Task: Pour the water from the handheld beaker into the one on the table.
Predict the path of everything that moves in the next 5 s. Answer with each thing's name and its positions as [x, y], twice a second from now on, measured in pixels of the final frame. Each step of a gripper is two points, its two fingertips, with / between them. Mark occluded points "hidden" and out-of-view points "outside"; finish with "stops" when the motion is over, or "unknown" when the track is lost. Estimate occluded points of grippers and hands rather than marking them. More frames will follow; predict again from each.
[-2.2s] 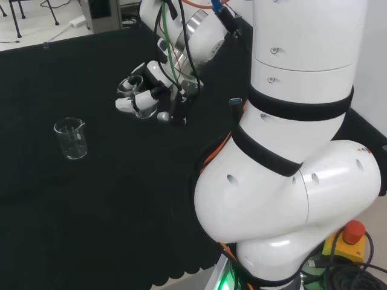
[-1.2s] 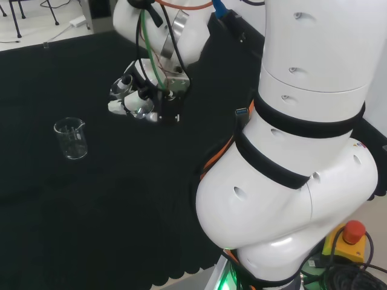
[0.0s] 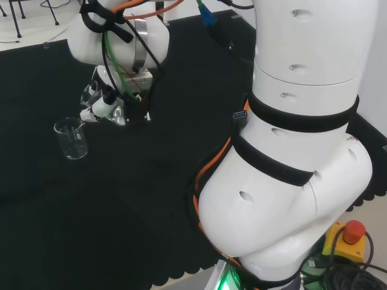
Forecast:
clear glass beaker: [103, 104] [95, 106] [92, 105] [91, 103] [90, 105] [89, 106] stops
robot gripper: [84, 116]/[91, 94] [78, 120]/[84, 97] [77, 120]/[83, 98] [79, 120]/[84, 98] [78, 122]/[83, 100] [78, 124]/[83, 101] [78, 126]/[82, 103] [78, 126]/[82, 103] stops

